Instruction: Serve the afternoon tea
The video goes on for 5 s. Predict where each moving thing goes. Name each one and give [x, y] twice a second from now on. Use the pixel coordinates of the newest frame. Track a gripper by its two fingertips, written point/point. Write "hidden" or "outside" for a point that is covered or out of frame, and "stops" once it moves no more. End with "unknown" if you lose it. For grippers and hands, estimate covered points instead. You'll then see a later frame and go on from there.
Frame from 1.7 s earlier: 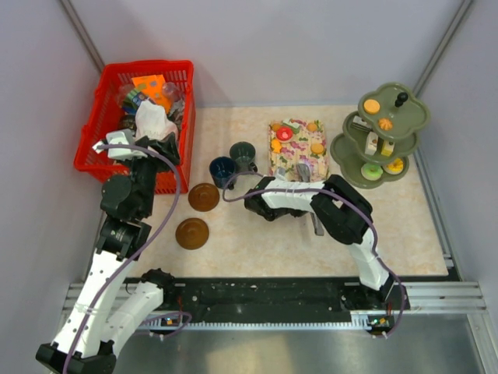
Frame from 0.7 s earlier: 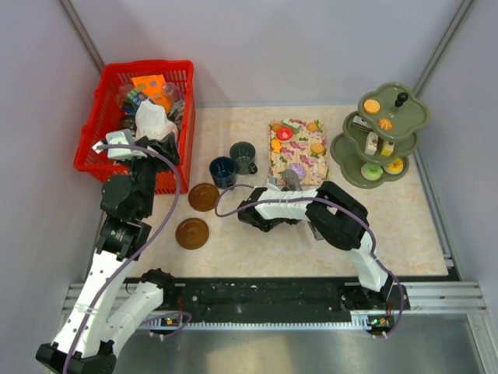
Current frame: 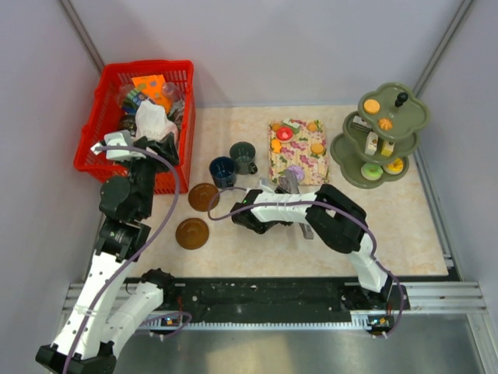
metal tongs: [297, 204] [301, 198] [305, 192] [309, 186] [312, 180] [307, 177] [300, 175] [297, 173] [298, 179] [300, 185] [298, 178]
robot's right gripper: [304, 209]/[308, 202] [297, 208]/[303, 201] [291, 205]/[300, 199] [307, 195]/[318, 193] [309, 191]/[319, 191] [302, 189]/[312, 187] [298, 191]/[309, 188] [296, 191]/[307, 188] [298, 197]/[307, 194] [302, 194]/[305, 193] [302, 191]/[311, 187]

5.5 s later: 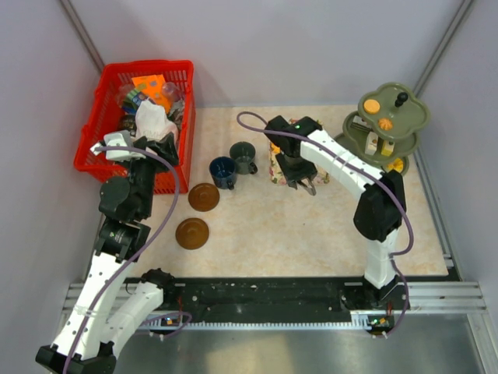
metal tongs: [296, 170] [289, 167] [287, 167] [288, 171] [289, 174] [291, 180] [292, 180] [295, 178] [293, 177] [287, 177] [278, 179]
robot's right gripper: [297, 187]/[308, 182] [291, 184]/[301, 179] [291, 185]/[301, 180] [289, 190]/[299, 184] [294, 194]/[304, 188] [295, 196]/[303, 190] [298, 193]/[303, 190] [302, 184]/[306, 182] [298, 188]/[308, 183] [293, 194]/[303, 188] [282, 191]/[292, 184]

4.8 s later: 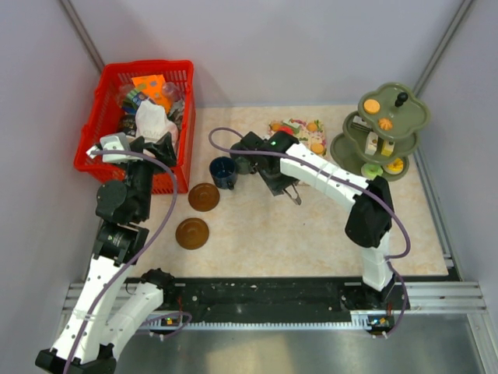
metal tongs: [279, 179] [275, 179] [275, 181] [277, 188] [278, 185] [288, 176] [308, 169] [339, 167] [345, 171] [343, 167] [342, 166]
robot's right gripper: [284, 191]/[294, 184] [281, 194]/[291, 187] [281, 196]/[290, 189] [283, 200]/[291, 193] [288, 195]/[293, 190] [292, 186]/[297, 182] [314, 176]/[319, 174] [340, 174]/[344, 172] [347, 182]/[352, 179] [342, 176]/[348, 172] [339, 175]/[345, 170]

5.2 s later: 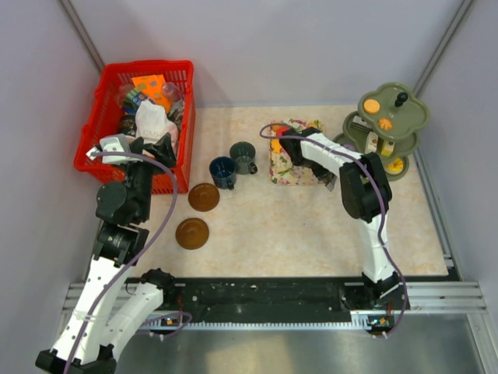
metal tongs: [342, 166] [335, 165] [328, 165] [322, 166] [323, 175] [311, 168] [299, 162] [289, 157] [286, 161] [286, 163] [291, 169]
robot's right gripper: [338, 176]/[345, 171] [333, 170]/[342, 165] [323, 161]/[334, 158] [317, 173]/[328, 170] [312, 173]/[325, 171] [299, 176]/[310, 175] [289, 173]/[300, 172] [284, 171]/[295, 170] [284, 175]/[295, 173] [282, 173]/[292, 171] [290, 179]/[297, 177]

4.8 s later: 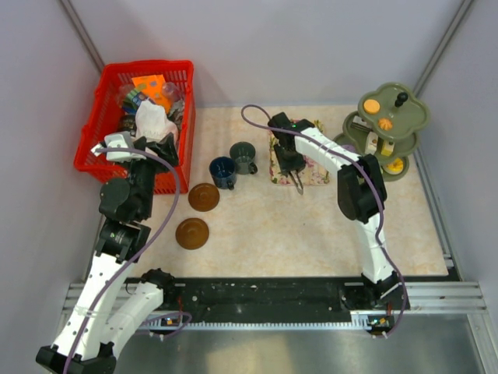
metal tongs: [288, 164] [299, 177] [306, 180] [306, 178] [306, 176] [320, 155] [352, 138] [397, 135] [412, 137] [411, 142] [407, 141]
orange fish-shaped pastry: hidden hidden [283, 136] [283, 135] [283, 134] [303, 119] [324, 105] hidden [421, 101] [411, 115] [405, 118]
robot's right gripper: [287, 176]/[295, 173] [304, 195]/[311, 192] [306, 197]/[316, 193] [305, 197]/[316, 193] [308, 195]/[316, 192] [310, 170]/[319, 167] [349, 134]/[360, 133] [391, 125]/[404, 127] [408, 135]/[420, 140] [397, 149]/[408, 154] [397, 145]/[408, 150]

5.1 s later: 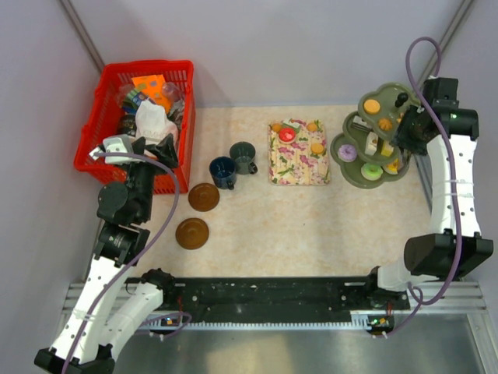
metal tongs: [406, 140] [413, 143] [420, 146] [396, 153] [361, 165] [326, 177] [314, 177] [314, 170] [315, 163] [316, 160] [317, 158]
robot's right gripper: [396, 145]/[408, 150] [401, 140]/[414, 145] [419, 137]/[432, 143] [382, 131]/[396, 134] [328, 142]/[341, 142] [309, 174]/[320, 172] [303, 184]/[314, 182] [305, 182]/[316, 180] [313, 174]/[324, 172] [316, 167]/[327, 166] [317, 166]/[328, 165]

